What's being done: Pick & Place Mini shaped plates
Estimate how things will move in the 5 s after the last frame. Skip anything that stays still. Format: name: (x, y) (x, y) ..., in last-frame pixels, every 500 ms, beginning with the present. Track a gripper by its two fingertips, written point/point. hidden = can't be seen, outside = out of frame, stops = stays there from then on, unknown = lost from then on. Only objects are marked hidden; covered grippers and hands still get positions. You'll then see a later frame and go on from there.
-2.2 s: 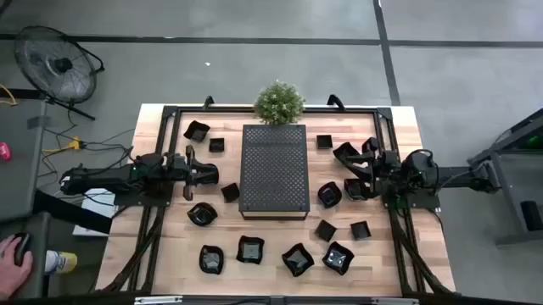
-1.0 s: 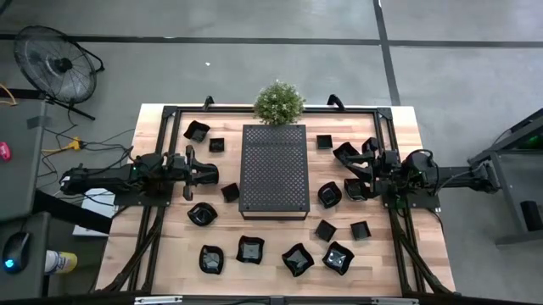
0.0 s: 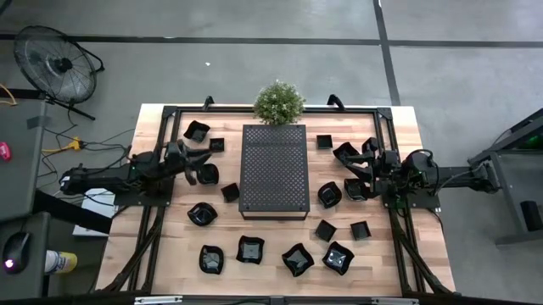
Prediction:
robot's left gripper: (210, 150)/(211, 153) (192, 124)/(197, 128) (194, 89)/(205, 96) (184, 77)/(195, 79) (185, 96)/(198, 98) (189, 108)/(201, 111) (190, 117)/(202, 117) (190, 130)/(202, 131) (198, 131)/(210, 136) stops

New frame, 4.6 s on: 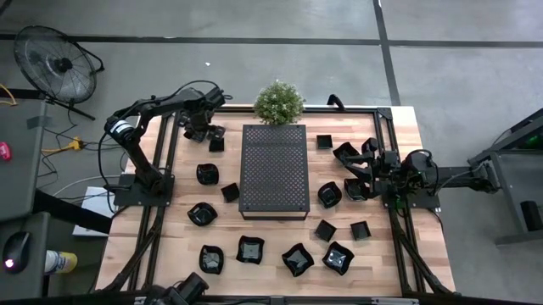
black wavy square dish: (197, 131) (197, 131) (197, 131) (196, 131) (196, 129) (198, 124) (199, 118) (211, 110) (231, 113) (249, 127) (260, 133)
robot's left gripper: (198, 135)/(209, 139) (201, 134)/(209, 137) (200, 137)/(207, 140) (202, 139)/(205, 140) (201, 140)/(201, 141) (202, 137)/(202, 137) (202, 127)/(202, 127) (215, 120)/(215, 120) (232, 128)/(232, 128) (250, 143)/(250, 143) (260, 141)/(260, 141)

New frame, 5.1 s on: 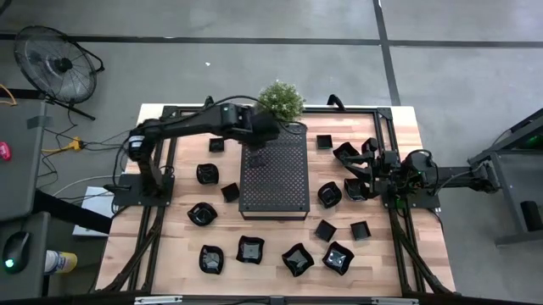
robot's left gripper: (262, 141)/(262, 141) (256, 140)/(256, 140) (257, 144)/(257, 144) (259, 147)/(259, 147) (259, 149)/(259, 149) (261, 148)/(261, 152) (260, 143)/(261, 147) (258, 132)/(260, 136) (249, 120)/(251, 124) (218, 127)/(221, 130) (204, 152)/(207, 154)

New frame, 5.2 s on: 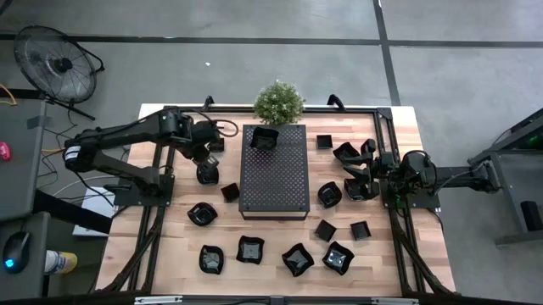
robot's left gripper: (201, 155)/(204, 158) (201, 143)/(211, 147) (200, 139)/(209, 139) (205, 143)/(214, 143) (206, 144)/(215, 144) (207, 144)/(213, 144) (209, 145)/(214, 144) (209, 145)/(214, 145) (211, 146)/(212, 146) (211, 144)/(211, 144) (211, 138)/(211, 138)

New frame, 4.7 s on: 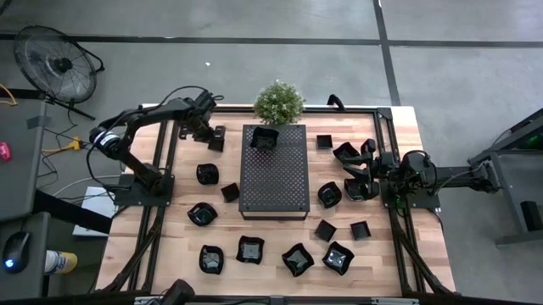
small black square dish: (216, 144) (215, 139) (215, 133) (221, 124) (226, 120) (238, 130) (247, 155) (267, 165) (272, 169) stops
robot's left gripper: (211, 142)/(211, 142) (210, 137)/(210, 137) (209, 132)/(209, 132) (215, 121)/(215, 121) (220, 115)/(220, 115) (233, 130)/(233, 130) (242, 154)/(242, 154) (263, 164)/(263, 164) (266, 170)/(266, 170) stops

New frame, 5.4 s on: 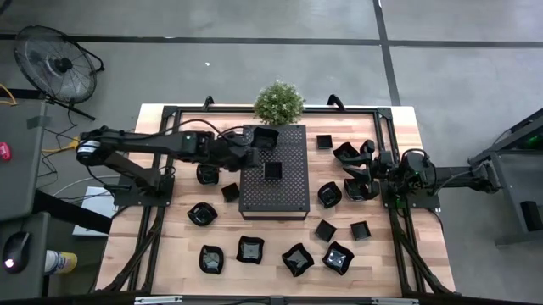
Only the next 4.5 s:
robot's left gripper: (250, 164)/(253, 164) (228, 158)/(231, 158) (214, 149)/(217, 150) (207, 150)/(210, 151) (196, 166)/(199, 166) (197, 170)/(200, 169) (196, 168)/(199, 168) (194, 172)/(197, 171) (199, 173)/(202, 172) (201, 173)/(204, 172)

